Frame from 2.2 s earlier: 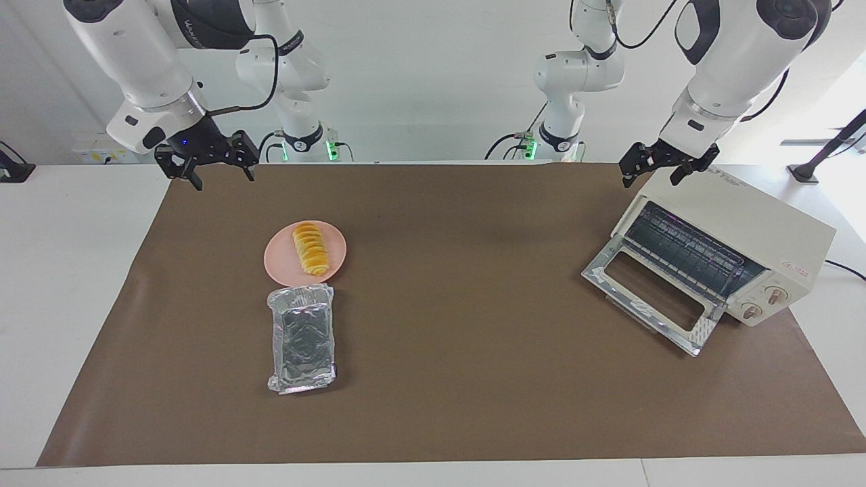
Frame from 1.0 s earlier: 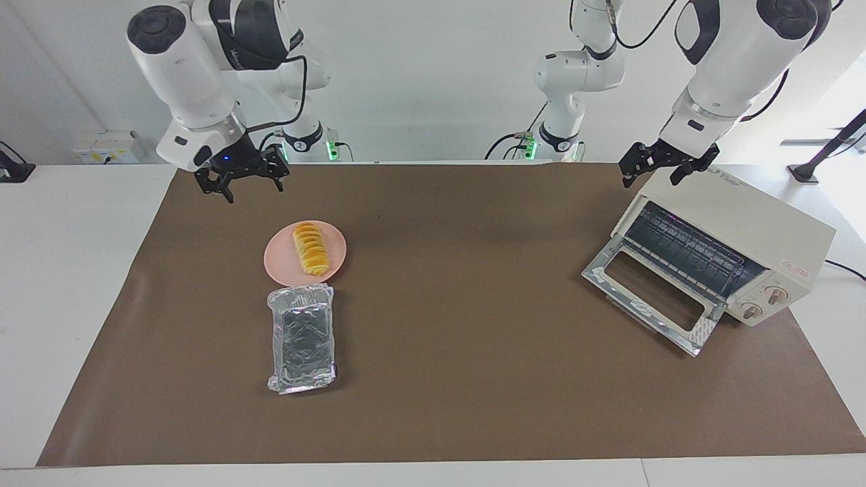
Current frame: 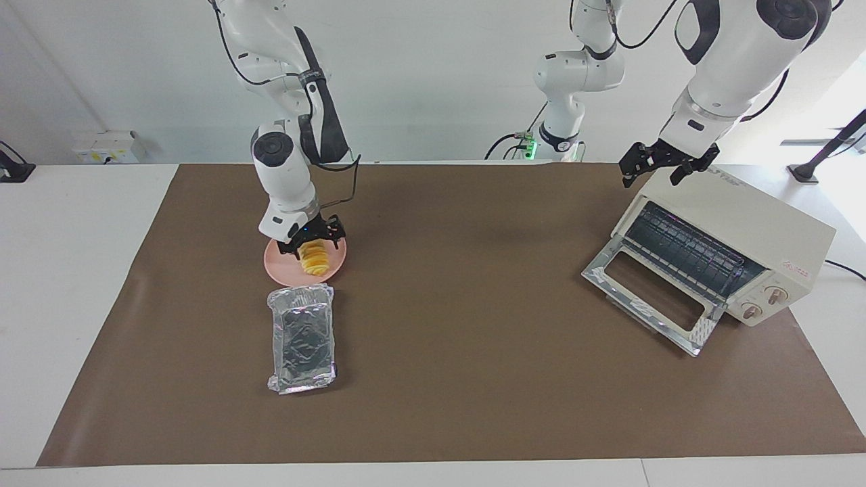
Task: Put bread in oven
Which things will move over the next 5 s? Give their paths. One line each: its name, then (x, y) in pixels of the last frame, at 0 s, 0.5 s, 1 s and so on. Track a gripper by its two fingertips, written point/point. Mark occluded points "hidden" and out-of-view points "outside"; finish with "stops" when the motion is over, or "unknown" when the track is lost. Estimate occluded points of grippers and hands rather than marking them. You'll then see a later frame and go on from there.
yellow bread loaf: (311, 249) (311, 249) (306, 250) (301, 251) (296, 268) (300, 325) (309, 345) (311, 345) (310, 344) (310, 344) (317, 331)
robot's right gripper: (299, 257)/(334, 248) (301, 258)/(329, 250) (311, 257)/(318, 255) (305, 248)/(309, 247) (292, 268)/(297, 267) (295, 332)/(300, 331) (306, 352)/(311, 351) (291, 347)/(315, 341) (266, 347)/(292, 342) (263, 355)/(286, 350) (277, 351)/(278, 351)

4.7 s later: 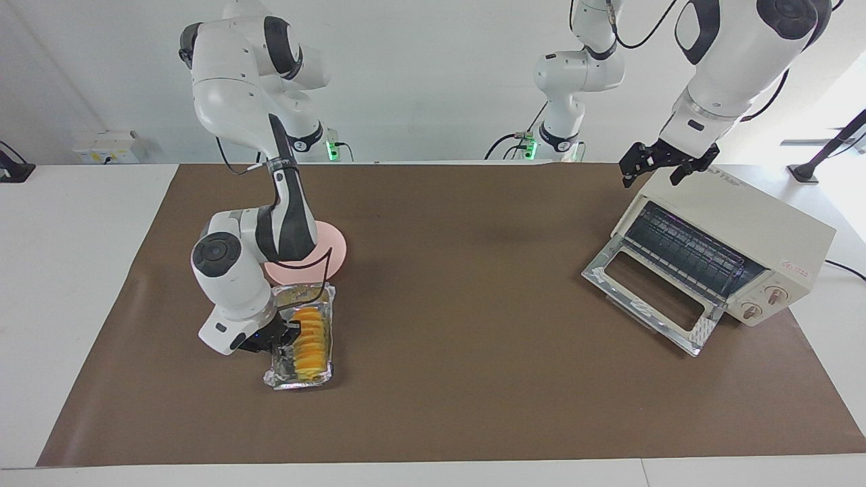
yellow bread loaf: (310, 344) (322, 323) (395, 279) (459, 272) (482, 269) stops
aluminium foil tray: (300, 335) (317, 314) (393, 270) (457, 264) (480, 262) stops
robot's left gripper: (628, 185)/(672, 182) (628, 185)/(672, 182) (628, 185)/(672, 182) (628, 185)/(672, 182) (628, 185)/(672, 182) (628, 185)/(672, 182) (628, 185)/(672, 182) (628, 185)/(672, 182) (607, 180)/(653, 179) (486, 213)/(529, 213) (446, 270)/(484, 269)
robot's right gripper: (273, 353)/(281, 351) (283, 339)/(284, 338) (372, 285)/(373, 285) (453, 273)/(453, 273) (452, 275)/(453, 275) (428, 265)/(458, 262) (311, 268)/(356, 260) (239, 222)/(286, 211) (225, 193)/(274, 183) (199, 194)/(247, 187) (203, 184)/(252, 177)

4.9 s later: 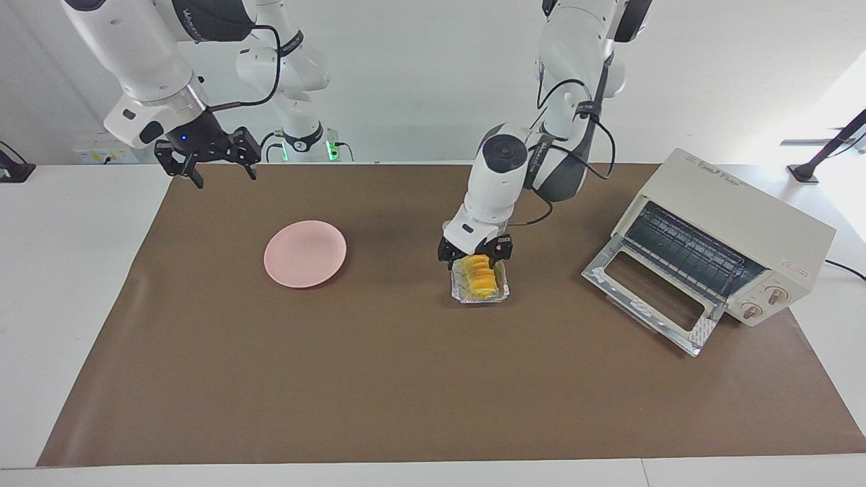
yellow bread loaf: (479, 269) (479, 269) (479, 269) (490, 273) (575, 288) (644, 273) (680, 264) (692, 263) (695, 264) (687, 258) (682, 252)
aluminium foil tray: (476, 261) (476, 261) (476, 261) (487, 266) (569, 280) (644, 270) (681, 264) (694, 265) (698, 266) (688, 259) (682, 254)
robot's left gripper: (452, 269)/(490, 268) (434, 273)/(462, 272) (452, 276)/(453, 275) (471, 281)/(471, 281) (570, 308)/(570, 308) (644, 298)/(645, 297) (669, 289)/(669, 288) (684, 288)/(685, 287) (683, 284)/(684, 283) (672, 277)/(673, 277) (668, 271)/(668, 271)

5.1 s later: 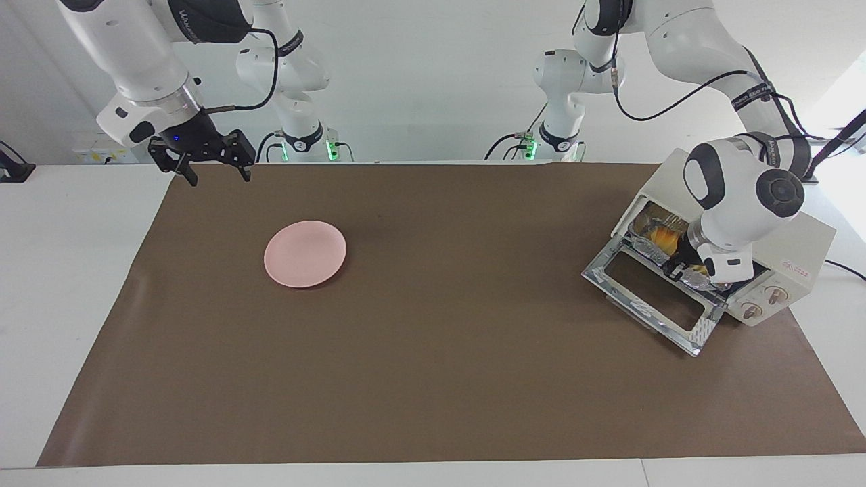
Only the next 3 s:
robot's left gripper: (667, 270)/(668, 269) (675, 272)/(679, 267) (683, 293)/(708, 268) (687, 264)/(729, 249) (677, 204)/(725, 199) (641, 182)/(688, 183) (641, 178)/(689, 179)

